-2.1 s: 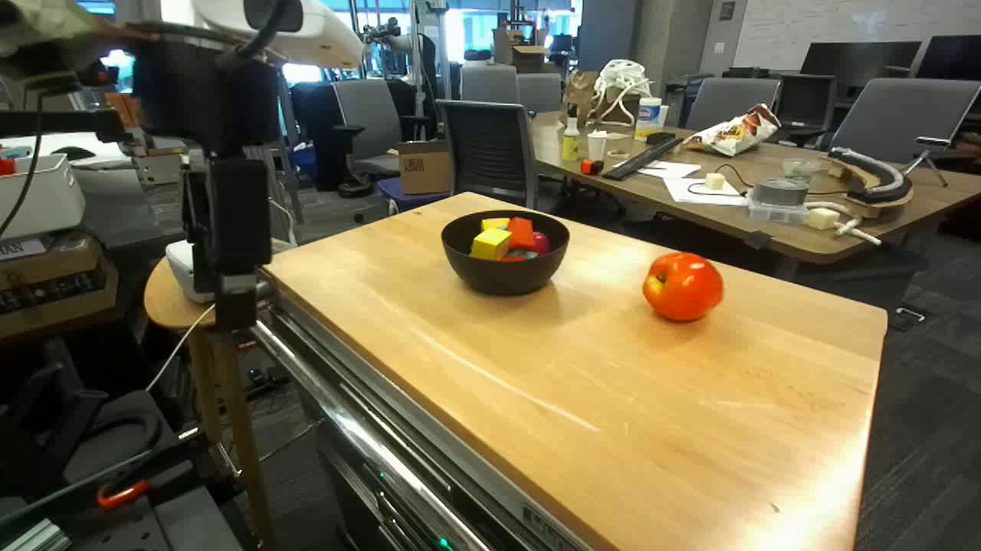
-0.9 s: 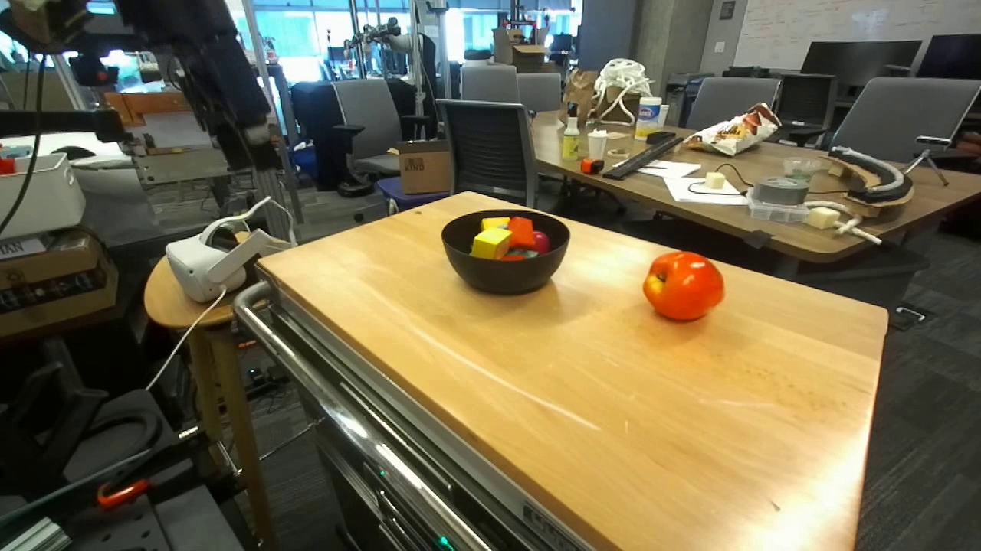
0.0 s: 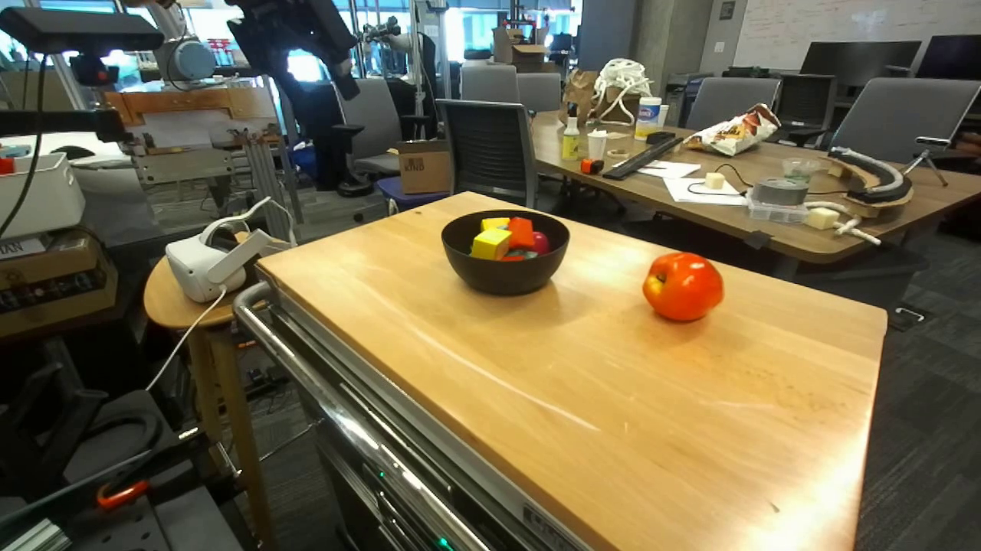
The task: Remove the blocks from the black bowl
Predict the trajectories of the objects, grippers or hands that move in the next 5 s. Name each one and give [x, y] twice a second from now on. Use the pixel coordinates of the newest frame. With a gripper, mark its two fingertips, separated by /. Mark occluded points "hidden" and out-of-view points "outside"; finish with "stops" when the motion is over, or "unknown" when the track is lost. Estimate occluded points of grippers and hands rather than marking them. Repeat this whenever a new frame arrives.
orange-red block: [520, 231] [520, 231] [520, 231] [520, 231] [520, 231] [520, 231] [536, 236] [548, 240] stops
gripper: [352, 96]/[305, 105] [363, 87]/[315, 95] [393, 110]/[341, 114] [478, 165]/[423, 160] [497, 200]/[444, 191] [504, 228]/[454, 216] [521, 250]/[483, 240] [511, 256]/[501, 253] [481, 188]/[474, 184] [524, 199]/[499, 191] [552, 235]/[518, 216]

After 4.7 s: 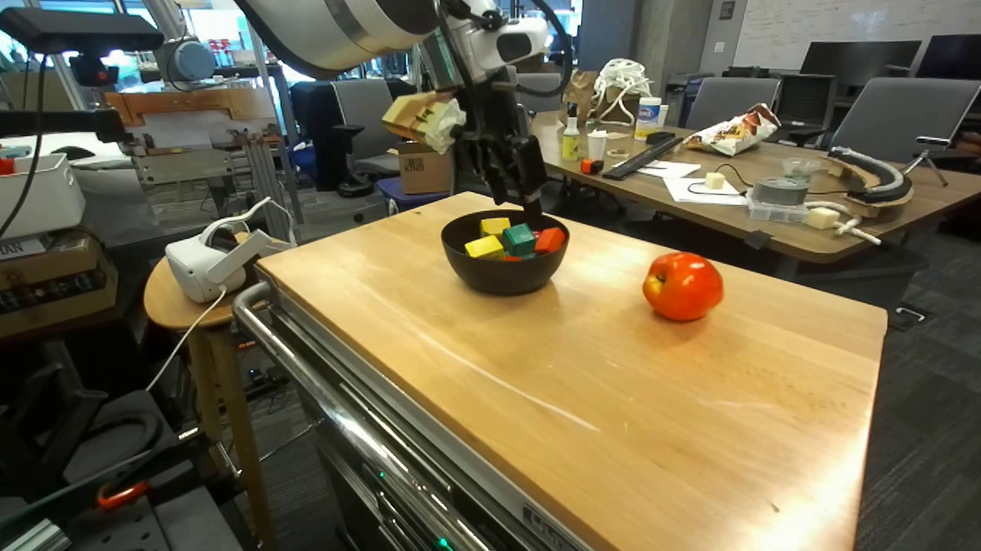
green block: [518, 239] [517, 239] [516, 240] [463, 210] [377, 159] [366, 206] [358, 245] stops
gripper: [533, 215]/[503, 204] [554, 245]/[523, 224] [536, 253]/[525, 240] [493, 226]/[484, 214] [396, 169]/[385, 161] [379, 232]/[366, 225] [380, 248]/[364, 238] [467, 182]/[439, 165] [536, 188]/[507, 166] [552, 215]/[527, 189] [572, 250]/[552, 220]

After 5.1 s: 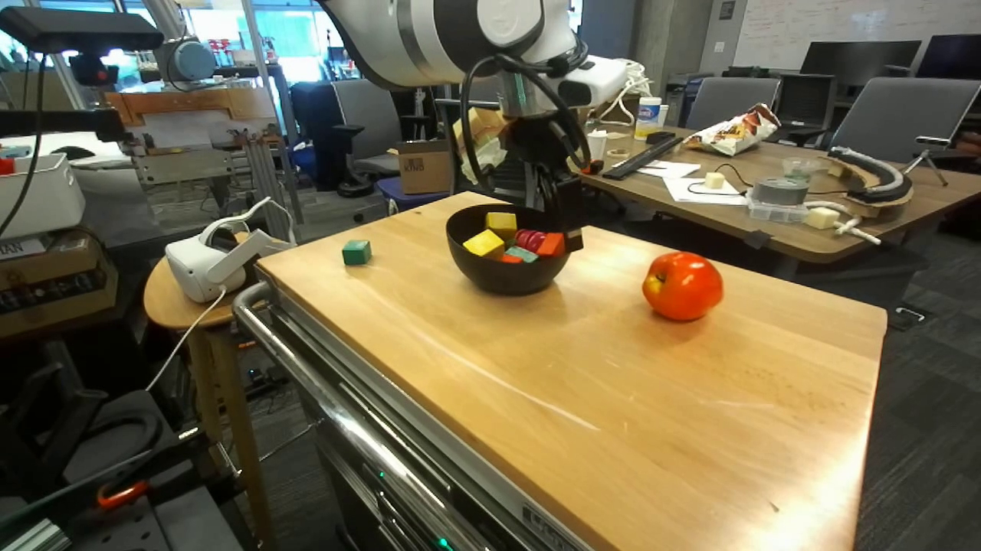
yellow block: [484, 245] [477, 246] [469, 242] [468, 241] [468, 240] [468, 240] [465, 238] [469, 237] stops
gripper: [573, 250]/[553, 220] [566, 246]/[552, 215] [555, 247]/[542, 217] [543, 237]/[530, 208] [535, 234]/[522, 207] [530, 256]/[522, 228] [527, 260]/[522, 241] [518, 241]/[514, 230] [503, 156]/[500, 152] [494, 201]/[484, 184] [499, 243]/[491, 224]

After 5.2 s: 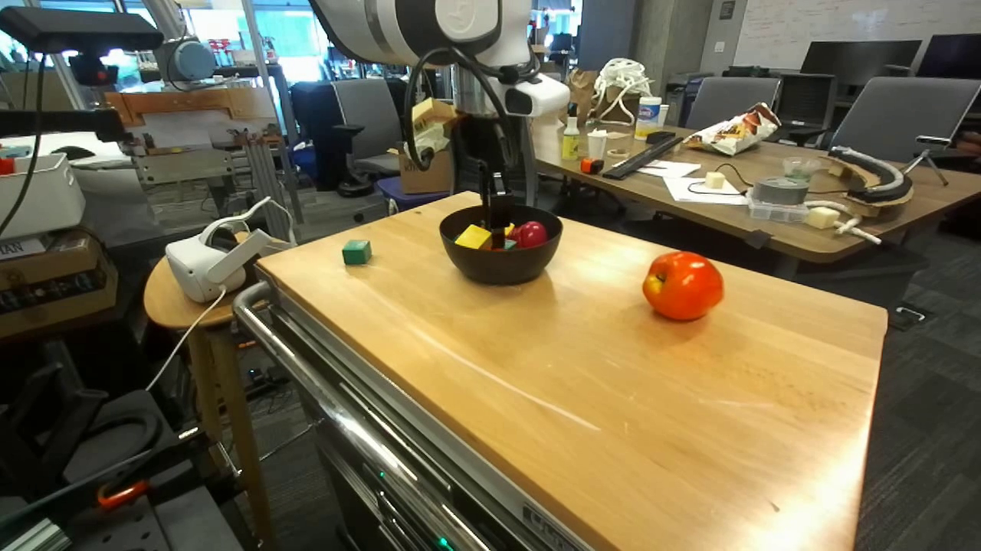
gripper: [497, 248]/[492, 236] [494, 242]/[493, 238] [499, 230]/[498, 226] [504, 235]/[497, 219] [504, 240]/[499, 227] [502, 238]/[501, 235] [513, 173]/[511, 170] [508, 179]/[497, 165] [517, 237]/[501, 211] [511, 245]/[505, 234] [508, 241]/[506, 239]

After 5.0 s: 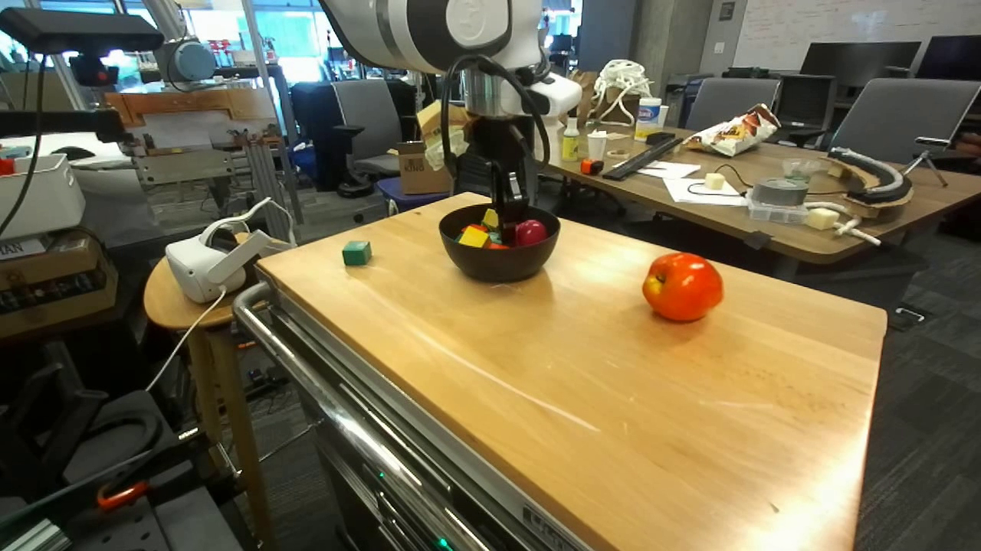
yellow block: [474, 239] [472, 238] [468, 245] [466, 245] [460, 246] [455, 241] [430, 180] [410, 203] [423, 232] stops
gripper: [508, 241]/[506, 239] [504, 244]/[502, 241] [495, 254]/[482, 236] [490, 256]/[472, 234] [473, 267]/[458, 249] [466, 264]/[458, 254] [450, 188]/[441, 179] [419, 219]/[411, 209] [435, 239]/[421, 224] [475, 181]/[453, 161] [491, 178]/[473, 156]

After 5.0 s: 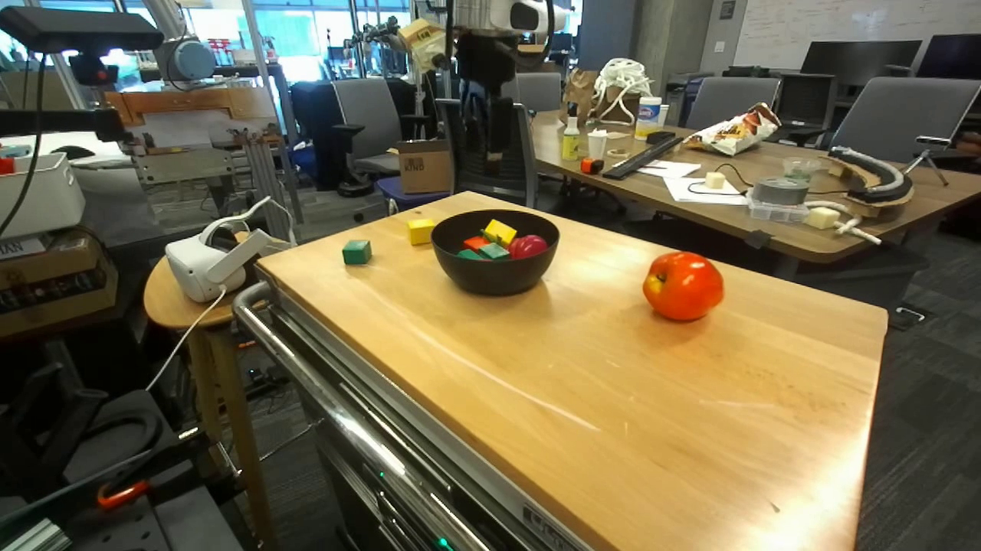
gripper: [491, 178]/[473, 156] [511, 176]/[512, 160] [508, 189]/[510, 185] [500, 221]/[501, 219] [502, 243]/[503, 241] [504, 237]/[507, 232] [497, 241]/[508, 222] [493, 243]/[501, 231] [500, 250]/[507, 239] [503, 262]/[507, 255] [513, 257]/[515, 255]

